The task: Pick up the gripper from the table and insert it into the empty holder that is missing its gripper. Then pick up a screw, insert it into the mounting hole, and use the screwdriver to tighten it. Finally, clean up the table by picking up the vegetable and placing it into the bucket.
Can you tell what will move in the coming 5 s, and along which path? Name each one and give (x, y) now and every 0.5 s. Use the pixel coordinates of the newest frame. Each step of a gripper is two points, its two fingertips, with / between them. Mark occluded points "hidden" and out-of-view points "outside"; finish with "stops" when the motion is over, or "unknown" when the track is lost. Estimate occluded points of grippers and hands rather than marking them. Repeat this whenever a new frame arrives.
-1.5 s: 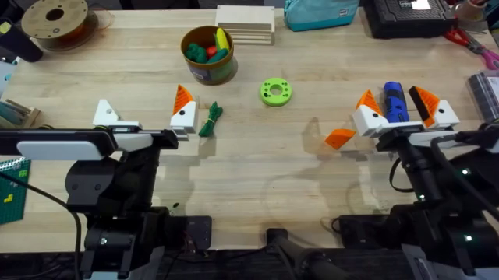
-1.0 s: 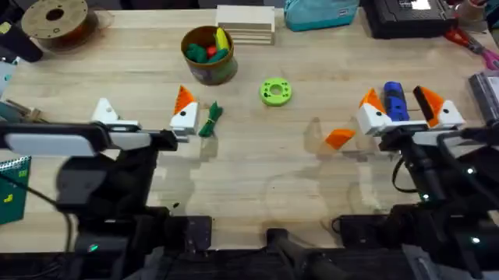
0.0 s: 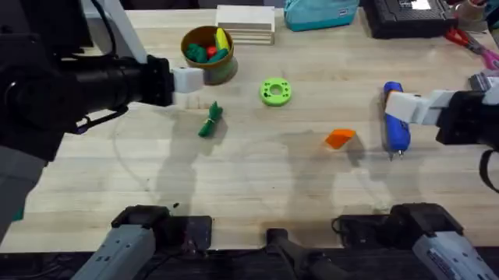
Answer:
left gripper: (140, 84)/(198, 81) (156, 83)/(219, 95) (172, 81)/(240, 109) (187, 80)/(261, 123) (194, 96)/(261, 133) (196, 99)/(261, 135) (196, 99)/(261, 135) (204, 102)/(267, 145) (216, 108)/(272, 160) stops
right gripper: (388, 94)/(447, 97) (387, 95)/(446, 98) (387, 96)/(445, 99) (386, 96)/(444, 100) (386, 96)/(444, 100) (386, 96)/(444, 100) (386, 96)/(444, 100) (366, 100)/(412, 89) (327, 142)/(355, 123) (325, 146)/(345, 128) (328, 143)/(341, 131)

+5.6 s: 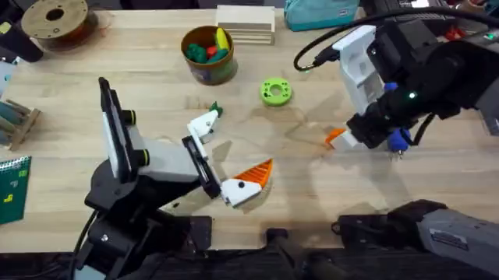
orange gripper finger piece: (338, 138) (335, 125) (332, 112) (304, 103) (250, 119) (231, 127) (227, 126) (212, 123) (212, 122) (213, 122) (217, 123)
left gripper: (217, 110)/(272, 159) (217, 110)/(272, 159) (217, 110)/(272, 159) (217, 110)/(272, 159) (217, 110)/(272, 158) (216, 110)/(271, 157) (215, 110)/(271, 156) (205, 106)/(264, 143) (204, 106)/(264, 142) (210, 108)/(265, 143) (226, 112)/(267, 148)
right gripper: (333, 141)/(339, 134) (331, 126)/(336, 124) (330, 111)/(333, 114) (304, 101)/(306, 107) (255, 116)/(258, 122) (237, 122)/(241, 128) (232, 121)/(237, 128) (215, 117)/(221, 124) (214, 116)/(220, 123) (214, 110)/(221, 119) (217, 98)/(225, 112)

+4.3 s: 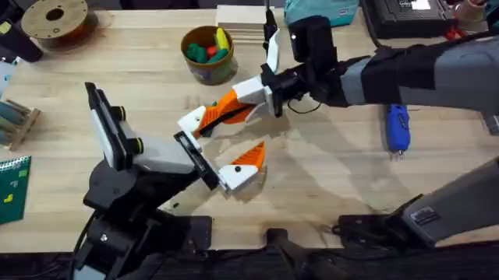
left gripper: (203, 106)/(264, 141) (220, 110)/(267, 146) (236, 115)/(269, 151) (242, 117)/(270, 153) stops
right gripper: (213, 115)/(219, 122) (215, 103)/(223, 115) (218, 91)/(227, 108) (232, 49)/(242, 70) (243, 49)/(259, 65) (251, 69)/(265, 80) (258, 89)/(270, 96) (262, 93)/(270, 97) (263, 93)/(269, 96) (262, 86)/(268, 89) (255, 70)/(260, 74)

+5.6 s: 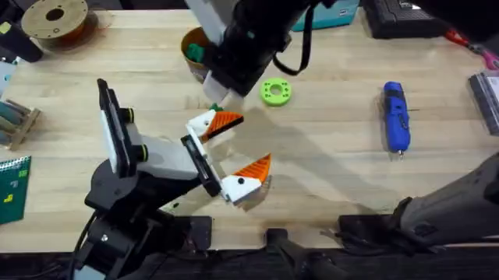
orange gripper finger piece: (221, 124) (221, 124) (221, 124) (221, 125) (221, 125) (221, 124) (221, 124) (225, 130) (229, 136) (233, 142) (233, 142)
small black screw: hidden hidden hidden hidden hidden hidden (207, 122) (210, 128) (214, 135) (218, 141) (218, 141)
left gripper: (242, 117)/(271, 153) (242, 117)/(271, 154) (242, 117)/(271, 154) (242, 117)/(271, 154) (242, 117)/(271, 154) (242, 117)/(271, 154) (242, 117)/(271, 154) (247, 122)/(266, 148) (251, 128)/(261, 142) (256, 133)/(257, 135) (256, 133)/(257, 135)
right gripper: (214, 100)/(220, 104) (203, 119)/(208, 123) (203, 120)/(209, 124) (202, 120)/(209, 125) (214, 118)/(223, 121) (230, 114)/(241, 115) (245, 110)/(259, 109) (264, 121)/(282, 113) (282, 132)/(305, 117) (301, 142)/(327, 121) (380, 96)/(428, 99)

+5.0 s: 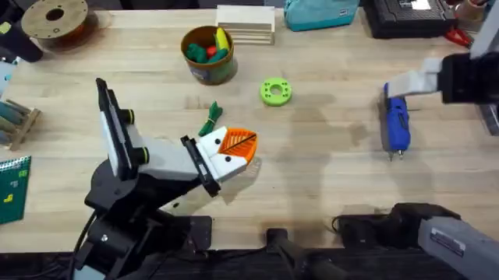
blue electric screwdriver: (397, 118) (397, 118) (396, 118) (396, 118) (404, 102) (438, 60) (369, 45) (271, 42) (227, 52) (216, 59) (213, 62)
right gripper: (385, 93)/(434, 97) (393, 100)/(437, 100) (379, 104)/(413, 104) (380, 105)/(405, 106) (393, 88)/(415, 91) (429, 42)/(451, 45) (366, 24)/(384, 19) (262, 20)/(275, 3) (208, 44)/(220, 9) (195, 55)/(206, 19) (192, 58)/(203, 25)

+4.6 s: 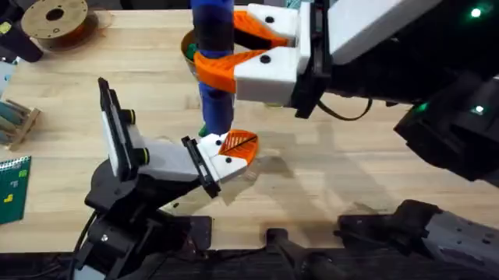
blue electric screwdriver: (215, 60) (213, 62) (211, 65) (208, 68) (209, 45) (211, 17) (296, 26) (350, 54) (353, 79) (343, 88) (342, 89)
right gripper: (194, 56)/(205, 21) (192, 59)/(203, 25) (190, 62)/(201, 29) (188, 65)/(198, 34) (191, 35)/(203, 18) (196, 0)/(210, 0) (281, 8)/(295, 0) (332, 48)/(349, 30) (332, 78)/(346, 63) (322, 95)/(339, 72) (317, 103)/(344, 64)

